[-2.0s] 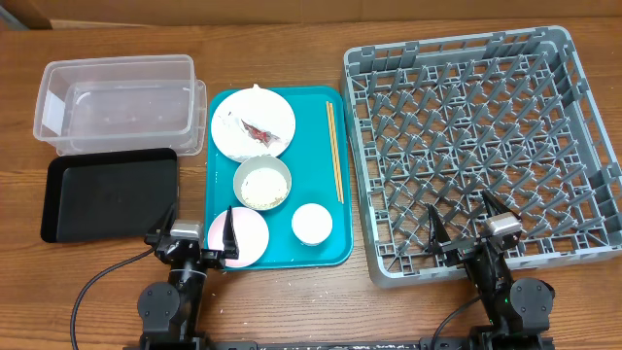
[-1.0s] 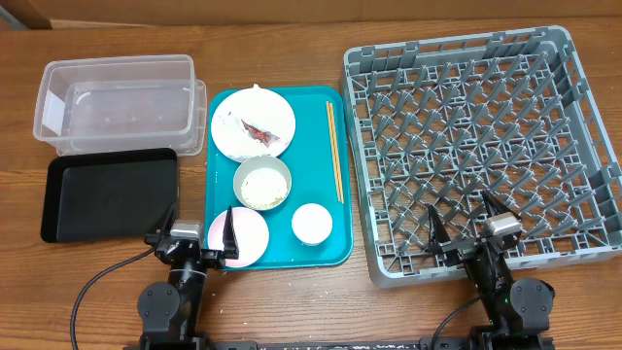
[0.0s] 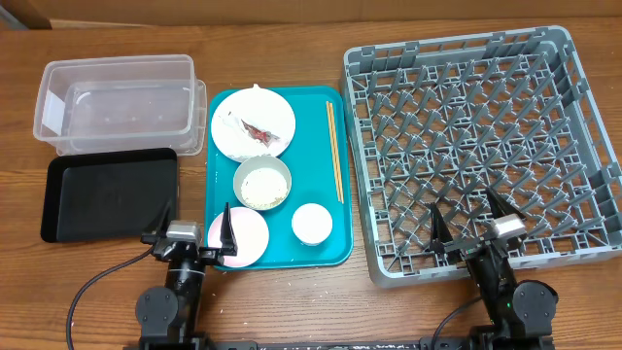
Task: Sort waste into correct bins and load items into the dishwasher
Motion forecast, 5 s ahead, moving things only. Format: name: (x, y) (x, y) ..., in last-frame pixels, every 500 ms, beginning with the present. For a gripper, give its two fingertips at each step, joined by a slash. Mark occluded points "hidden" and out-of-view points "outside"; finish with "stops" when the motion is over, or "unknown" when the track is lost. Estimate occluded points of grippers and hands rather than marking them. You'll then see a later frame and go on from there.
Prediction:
crumpled white napkin with red wrapper: (251, 127) (251, 127) (251, 127) (251, 127) (251, 127) (252, 129) (254, 131) (250, 128) (192, 69) (162, 85) (150, 108)
robot's left gripper: (171, 200)/(225, 203) (133, 182)/(199, 186) (152, 72)/(213, 76) (169, 30)/(224, 28) (219, 51)/(259, 47) (228, 111)/(270, 99) (238, 133)/(271, 124) (260, 123)/(260, 123) (214, 54)/(214, 54) (112, 70)/(112, 70) (112, 101)/(142, 78)
robot's right gripper: (435, 202)/(487, 187) (452, 196)/(514, 179) (463, 158)/(529, 141) (435, 113)/(488, 101) (419, 129)/(464, 116) (416, 139)/(460, 128) (413, 139)/(457, 129) stops

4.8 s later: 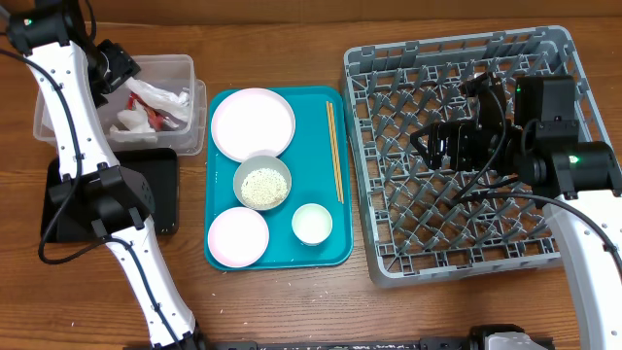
white cup: (312, 224) (312, 224) (312, 224) (313, 223) (319, 202) (329, 125) (322, 95) (326, 97) (327, 97) (337, 101) (361, 152)
robot's left gripper: (109, 101)/(135, 78) (127, 65)/(161, 48) (271, 145)/(307, 147) (285, 212)/(307, 216) (297, 218)/(297, 218) (312, 122)/(312, 122) (307, 106)/(307, 106) (311, 109)/(311, 109) (311, 109)/(311, 107) (298, 113)/(301, 105) (242, 117)/(258, 111)
robot's right gripper: (413, 141)/(457, 133) (413, 145)/(457, 138) (413, 144)/(457, 137) (413, 140)/(457, 133) (413, 139)/(457, 134) (356, 107)/(381, 99) (339, 104)/(349, 87) (329, 104)/(335, 89) (324, 109)/(329, 96) (359, 99)/(370, 98) (399, 172)/(428, 181)

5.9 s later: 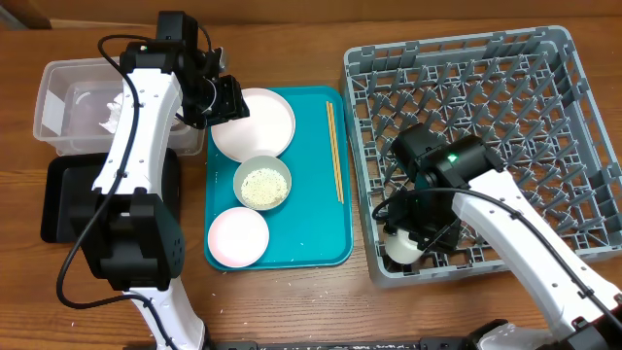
grey bowl: (262, 183) (262, 183) (262, 183) (262, 183) (261, 162) (196, 156) (140, 162) (132, 163) (140, 158) (149, 154) (250, 129)
white rice: (263, 188) (263, 188) (263, 188) (263, 188) (261, 166) (193, 160) (136, 184) (125, 205) stops
robot's left gripper: (229, 118)/(247, 113) (228, 126)/(247, 120) (275, 154)/(299, 156) (280, 181)/(292, 181) (288, 178)/(288, 178) (207, 128)/(207, 128) (149, 154)/(149, 154) (114, 154)/(114, 154) (105, 145)/(105, 145) (117, 147)/(117, 147) (280, 132)/(280, 132)
robot's right gripper: (397, 237)/(430, 247) (388, 205)/(433, 218) (424, 155)/(471, 172) (422, 153)/(471, 168) (422, 153)/(471, 168) (422, 150)/(470, 166) (421, 148)/(469, 164) (420, 147)/(469, 162) stops

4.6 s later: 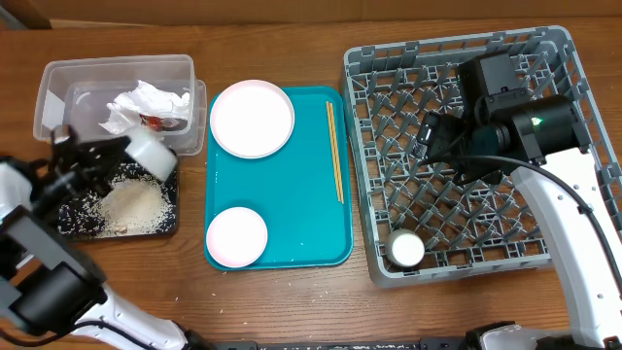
grey bowl: (151, 153) (257, 138) (278, 168) (282, 174) (285, 174) (284, 174) (283, 176) (353, 61) (413, 64) (414, 68) (411, 72)
robot's left gripper: (131, 140)/(131, 140) (299, 149)/(299, 149) (299, 166)/(301, 166) (286, 164)/(301, 164) (217, 95)/(248, 88) (154, 97)/(197, 75) (153, 95)/(201, 72) stops
robot's right gripper: (421, 148)/(469, 163) (420, 143)/(468, 158) (419, 140)/(467, 155) (409, 128)/(456, 143) (298, 156)/(336, 154) (303, 175)/(321, 174) (314, 175)/(314, 175) (407, 68)/(407, 68) (431, 65)/(432, 65) (427, 68)/(427, 68) (426, 76)/(427, 76)

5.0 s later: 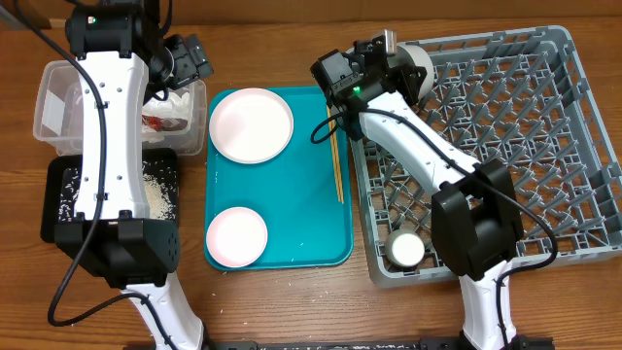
grey bowl: (411, 72) (399, 77) (385, 85) (379, 96) (375, 107) stops
small pink bowl: (236, 237) (236, 237) (236, 237) (236, 237) (236, 237) (236, 237) (236, 237) (263, 217) (326, 174) (403, 122) (407, 121)
robot's right gripper: (426, 76)/(427, 76) (411, 80)/(411, 80) (385, 87)/(400, 81) (366, 96)/(388, 87) (327, 101)/(364, 88) (268, 167)/(296, 159) (256, 225)/(275, 218) (275, 225)/(275, 225) (361, 157)/(361, 157) (456, 132)/(456, 132) (419, 124)/(420, 124)

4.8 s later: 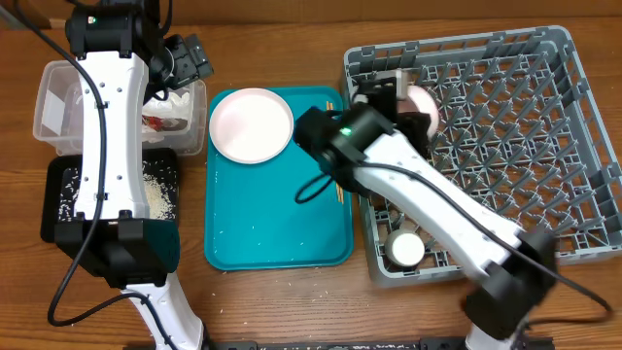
small pink bowl: (412, 113) (404, 131) (415, 143) (416, 143) (398, 161) (391, 177) stops
large pink plate: (251, 125) (251, 125) (251, 125) (251, 125) (251, 125) (251, 125) (251, 125) (253, 130) (258, 141) (262, 153) (262, 156)
robot's right gripper: (431, 120)/(431, 120) (421, 129)/(421, 129) (432, 137)/(432, 137) (436, 136)/(436, 136) (396, 161)/(410, 148) (363, 136)/(401, 128) (287, 130)/(328, 124) (276, 132)/(301, 135) (294, 148)/(298, 149) (298, 164)/(310, 166) (314, 139)/(314, 139)

